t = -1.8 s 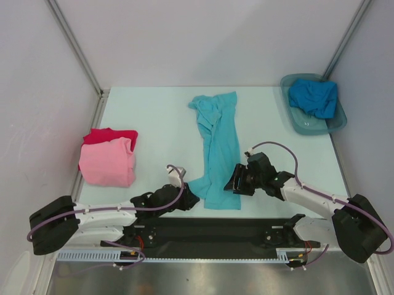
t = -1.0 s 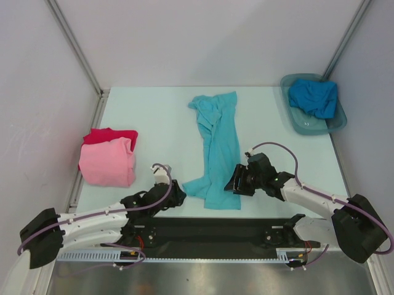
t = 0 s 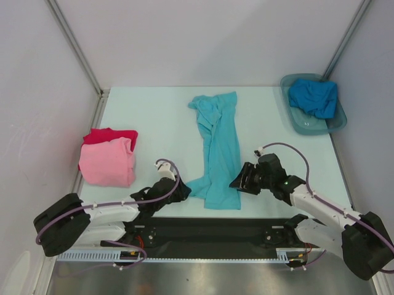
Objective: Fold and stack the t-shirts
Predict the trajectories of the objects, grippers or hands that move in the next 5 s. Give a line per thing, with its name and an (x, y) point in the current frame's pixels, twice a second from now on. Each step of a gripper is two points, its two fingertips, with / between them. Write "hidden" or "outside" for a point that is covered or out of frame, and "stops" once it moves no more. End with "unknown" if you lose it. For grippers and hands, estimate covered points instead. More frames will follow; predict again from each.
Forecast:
robot's left gripper: (185, 189)/(190, 189) (189, 192)/(189, 192) (199, 190)/(199, 190) (213, 198)/(213, 198) (221, 207)/(221, 207) (217, 210)/(222, 213) (212, 209)/(225, 215) (209, 203)/(222, 209) (207, 202)/(221, 208) (202, 205)/(216, 211) (198, 203)/(211, 208)
robot's right gripper: (230, 185)/(237, 188) (231, 187)/(238, 190) (231, 187)/(237, 190) (230, 187)/(236, 189) (231, 186)/(237, 189) (232, 186)/(238, 189) (233, 186)/(238, 189) (232, 186)/(238, 189) (232, 186)/(238, 189) (235, 190)/(240, 193) (238, 194)/(244, 197)

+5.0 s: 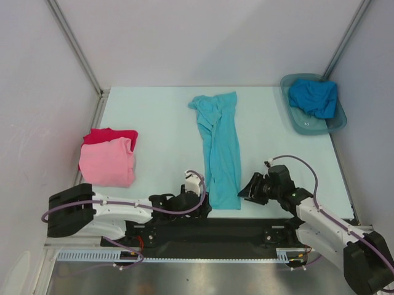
turquoise t-shirt: (220, 149) (220, 149) (220, 149) (220, 149) (220, 149) (220, 149) (219, 150) (218, 151) (218, 152) (217, 146) (217, 140)
robot's left gripper: (198, 203)/(211, 207) (200, 202)/(213, 206) (207, 200)/(218, 204) (207, 200)/(218, 204) (211, 202)/(213, 203) (211, 203)/(211, 203) (211, 212)/(211, 212) (201, 199)/(201, 199) (201, 196)/(201, 196) (204, 186)/(204, 186) (207, 165)/(207, 165)
robot's right gripper: (238, 195)/(244, 198) (240, 199)/(246, 202) (237, 197)/(243, 200) (234, 195)/(239, 198) (234, 196)/(236, 197) (236, 196)/(236, 196) (236, 195)/(236, 195) (235, 189)/(235, 189) (234, 188)/(234, 188) (230, 173)/(230, 173) (229, 158)/(229, 158)

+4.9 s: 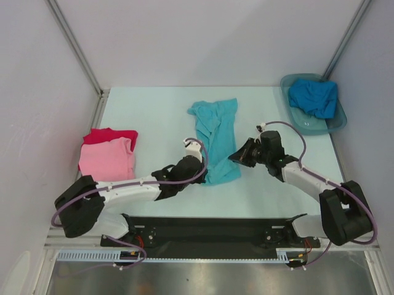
robot's left gripper: (206, 170)/(206, 170) (212, 151)/(212, 151) (207, 147)/(210, 148) (203, 143)/(217, 144) (196, 147)/(210, 148) (195, 155)/(208, 156) (194, 154)/(207, 156) (195, 160)/(207, 162) (197, 169)/(209, 171) (198, 174)/(210, 176) (196, 177)/(208, 179)
robot's right gripper: (230, 158)/(230, 158) (226, 147)/(226, 147) (226, 140)/(226, 140) (225, 134)/(232, 139) (228, 139)/(235, 143) (231, 147)/(237, 152) (229, 148)/(235, 152) (226, 150)/(230, 153) (225, 150)/(225, 150) (222, 135)/(222, 135) (222, 130)/(229, 136)

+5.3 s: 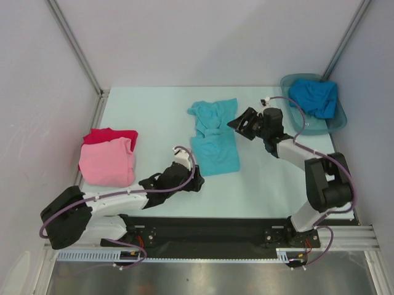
turquoise t-shirt: (215, 136) (215, 136) (215, 136) (215, 136) (215, 136) (215, 136) (214, 139) (211, 144) (208, 148) (209, 142) (209, 136)
robot's left gripper: (192, 177)/(204, 180) (184, 180)/(196, 181) (189, 175)/(199, 174) (197, 173)/(205, 172) (202, 169)/(210, 168) (206, 169)/(212, 168) (208, 173)/(208, 173) (204, 190)/(204, 190) (194, 181)/(194, 181) (197, 148)/(197, 148) (198, 129)/(198, 129)
robot's right gripper: (228, 124)/(236, 129) (238, 156)/(246, 162) (239, 161)/(247, 166) (236, 161)/(243, 166) (230, 162)/(237, 167) (231, 163)/(237, 167) (235, 169)/(235, 169) (233, 179)/(233, 179) (229, 172)/(229, 172) (228, 135)/(228, 135) (224, 116)/(224, 116)

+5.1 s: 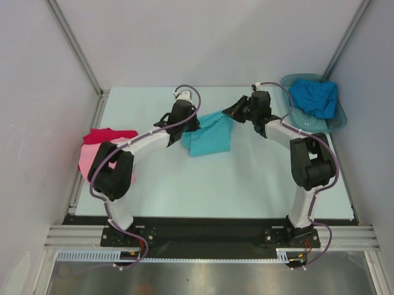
turquoise t-shirt: (209, 134) (209, 134) (209, 133) (209, 133) (209, 133) (209, 133) (209, 133) (209, 133) (209, 134) (207, 132) (189, 122)
robot's left gripper: (198, 122)/(198, 122) (184, 117)/(200, 115) (182, 117)/(198, 115) (187, 150)/(203, 150) (178, 155)/(194, 152) (174, 153)/(187, 146) (184, 135)/(196, 129) (187, 135)/(199, 130) (195, 136)/(196, 136) (194, 134)/(194, 134) (179, 117)/(179, 117)
robot's right gripper: (225, 112)/(225, 112) (225, 117)/(227, 118) (221, 104)/(223, 106) (225, 133)/(228, 134) (231, 145)/(239, 149) (235, 139)/(240, 145) (234, 126)/(238, 133) (220, 128)/(224, 134) (217, 135)/(219, 137) (217, 137)/(217, 137) (200, 119)/(200, 119)

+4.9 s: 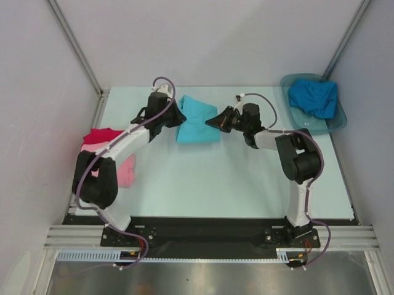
turquoise t-shirt: (197, 121) (167, 130) (133, 149) (120, 148) (114, 158) (112, 163) stops
robot's left gripper: (185, 118)/(185, 118) (154, 125)/(154, 125) (117, 144)/(117, 144) (100, 146)/(100, 146) (91, 156)/(91, 156) (91, 162)/(91, 162) (80, 169)/(92, 160) (76, 160)/(88, 149) (93, 133)/(106, 123) (160, 108)/(177, 106) (197, 140)/(212, 143)
robot's right gripper: (207, 123)/(207, 123) (173, 130)/(173, 130) (145, 151)/(145, 151) (131, 148)/(131, 148) (125, 160)/(125, 160) (123, 165)/(123, 165) (125, 169)/(128, 170) (128, 167)/(132, 168) (146, 130)/(151, 131) (211, 107)/(220, 108) (248, 136)/(260, 139)

